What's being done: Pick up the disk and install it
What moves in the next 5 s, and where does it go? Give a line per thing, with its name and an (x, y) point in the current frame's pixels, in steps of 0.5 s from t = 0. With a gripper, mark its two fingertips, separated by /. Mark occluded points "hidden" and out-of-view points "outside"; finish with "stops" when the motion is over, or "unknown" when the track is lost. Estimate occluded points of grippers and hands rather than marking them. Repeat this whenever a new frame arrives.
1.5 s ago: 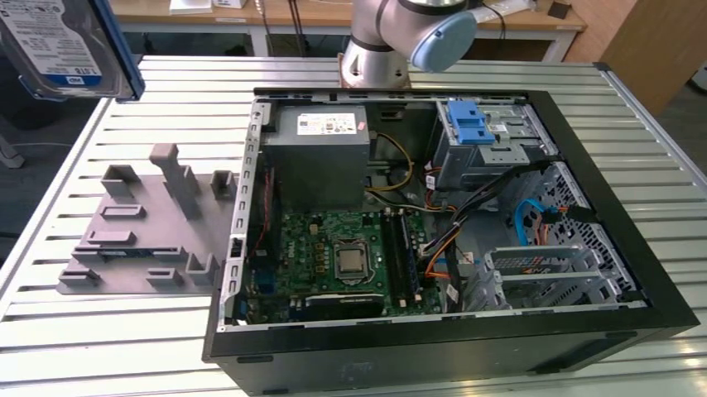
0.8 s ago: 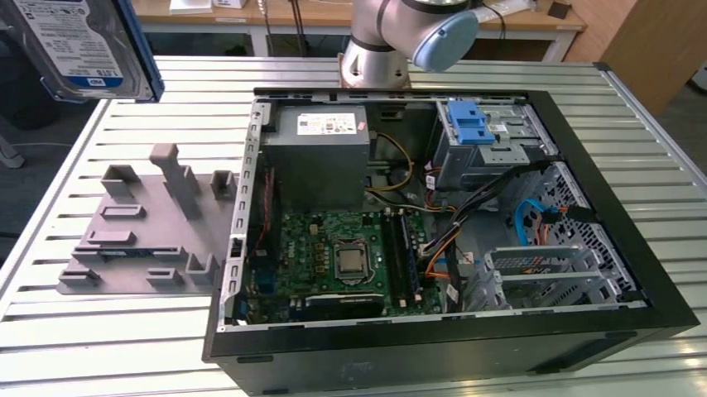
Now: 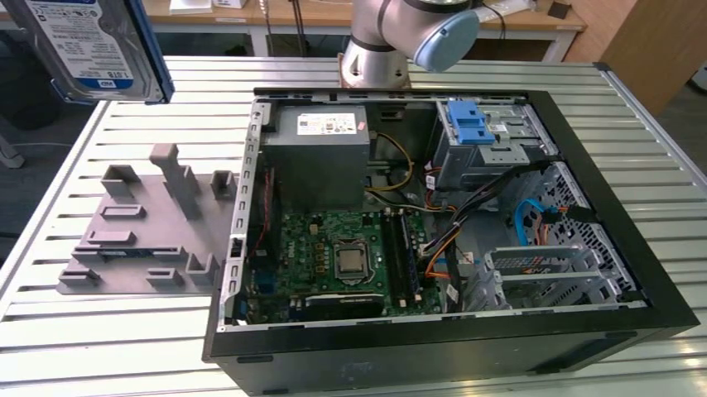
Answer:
hard disk in blue caddy: (90, 37) (95, 39) (101, 40) (106, 41) (116, 44) (129, 46) (143, 49) (156, 52) (167, 54) (180, 56) (200, 58)
gripper: outside/(23, 1) outside/(27, 3) outside/(32, 4) outside/(40, 6) outside/(51, 9) outside/(64, 14) (93, 3)/(78, 17) (110, 4)/(97, 19) (121, 6)/(109, 21) (134, 8)/(123, 23) (156, 10)/(146, 25)

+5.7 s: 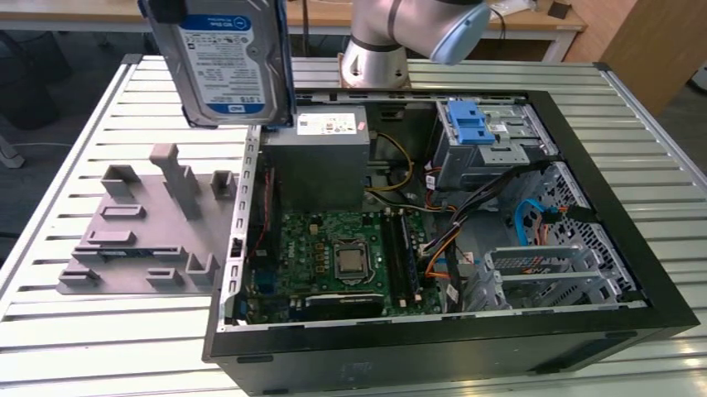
hard disk in blue caddy: (226, 61) (243, 63) (261, 65) (275, 68) (287, 71) (305, 75) (324, 79) (341, 80) (357, 81) (372, 83) (387, 84)
gripper: (184, 12)/(176, 27) (204, 14)/(196, 29) (218, 17)/(211, 33) (235, 20)/(229, 36) (248, 24)/(243, 40) (261, 31)/(256, 48) (283, 34)/(280, 51) (302, 37)/(300, 55) (321, 39)/(320, 57) (336, 41)/(336, 58) (347, 41)/(348, 59)

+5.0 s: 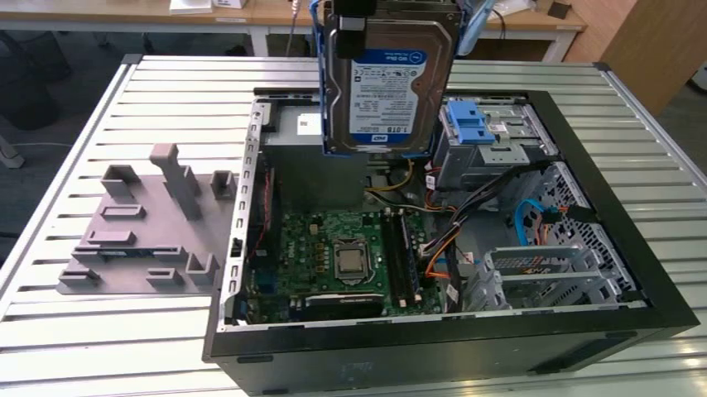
hard disk in blue caddy: (387, 84) (394, 86) (401, 91) (405, 98) (414, 116) (430, 122) (451, 126) (461, 137) (472, 148) (482, 160) (491, 170)
gripper: (347, 41)/(348, 59) (354, 43)/(355, 61) (361, 47)/(363, 65) (367, 56)/(368, 75) (370, 73)/(372, 94) (386, 80)/(389, 102) (407, 84)/(411, 106) (412, 100)/(417, 122) (418, 114)/(423, 139) (438, 121)/(445, 145) (446, 130)/(453, 155)

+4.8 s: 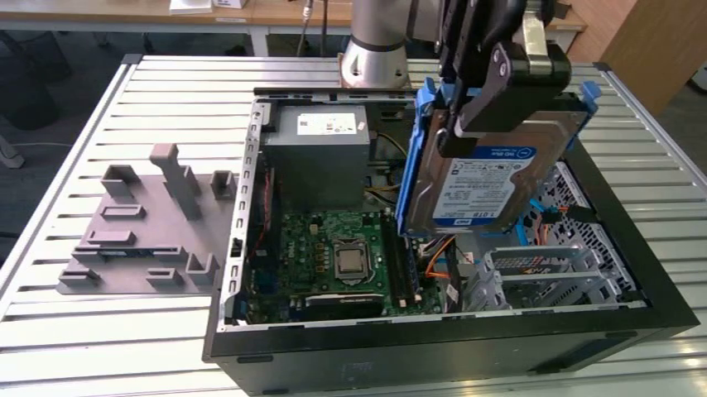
hard disk in blue caddy: (488, 167) (495, 175) (505, 181) (518, 185) (528, 187) (534, 191) (542, 194) (553, 196) (563, 198) (573, 198) (584, 198)
gripper: (444, 125)/(451, 150) (448, 136)/(456, 163) (458, 145)/(466, 172) (473, 150)/(482, 177) (484, 154)/(494, 180) (493, 157)/(503, 183) (496, 160)/(506, 186) (509, 163)/(519, 189) (521, 166)/(531, 192) (532, 166)/(544, 192) (544, 166)/(556, 191)

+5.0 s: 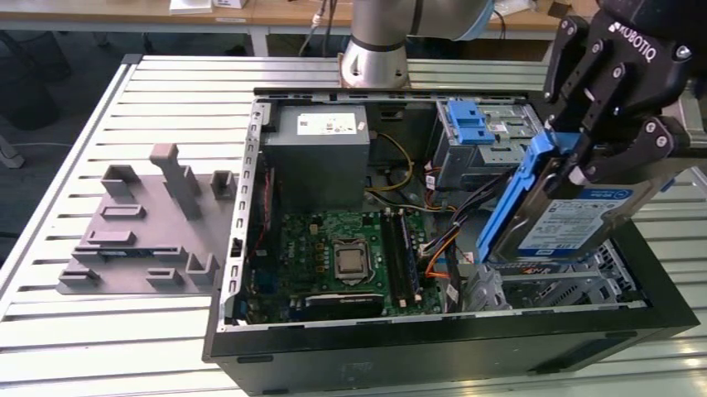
hard disk in blue caddy: (584, 198) (589, 200) (594, 201) (598, 202) (601, 203) (598, 206) (594, 209) (592, 212) (590, 215) (588, 217) (584, 220)
gripper: (544, 166)/(556, 191) (552, 166)/(565, 192) (557, 168)/(570, 194) (565, 170)/(579, 195) (566, 172)/(580, 197) (564, 176)/(578, 201) (562, 178)/(576, 203) (560, 181)/(574, 206) (558, 183)/(572, 208) (556, 186)/(570, 211) (555, 188)/(568, 213)

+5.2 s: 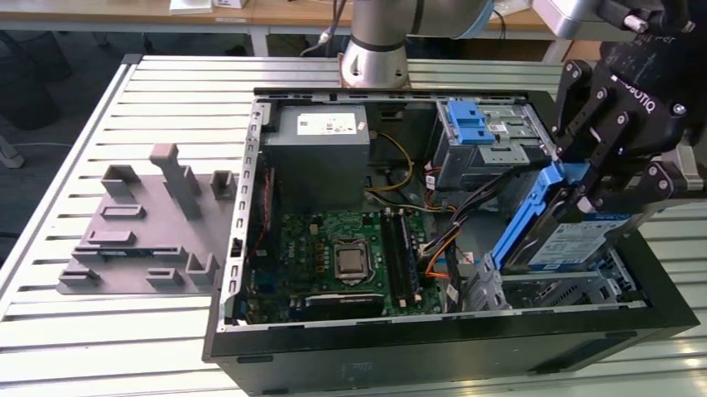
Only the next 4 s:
hard disk in blue caddy: (582, 222) (572, 236) (553, 257) (528, 282) stops
gripper: (554, 190)/(567, 214) (552, 193)/(564, 218) (548, 193)/(564, 224) (544, 195)/(562, 231) (544, 210)/(553, 228) (543, 223)/(545, 225) (541, 228)/(541, 228) stops

